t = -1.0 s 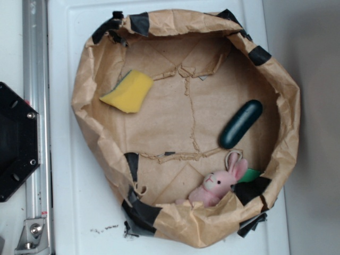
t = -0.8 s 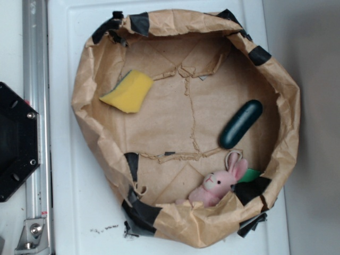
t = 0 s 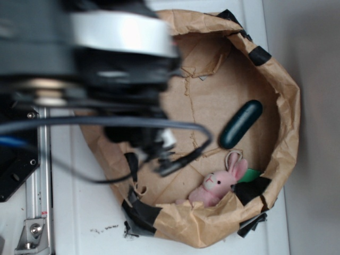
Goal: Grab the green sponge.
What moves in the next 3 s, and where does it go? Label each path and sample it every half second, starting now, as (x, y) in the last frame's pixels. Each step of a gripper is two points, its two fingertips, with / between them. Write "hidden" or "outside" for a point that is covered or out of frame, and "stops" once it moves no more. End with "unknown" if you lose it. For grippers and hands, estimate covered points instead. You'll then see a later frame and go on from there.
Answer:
black robot gripper: (125, 133)/(130, 69) (137, 123)/(141, 71) (129, 114)/(133, 69) (130, 112)/(129, 71) (138, 99)/(116, 81) (137, 99)/(118, 83) (136, 99)/(120, 85)

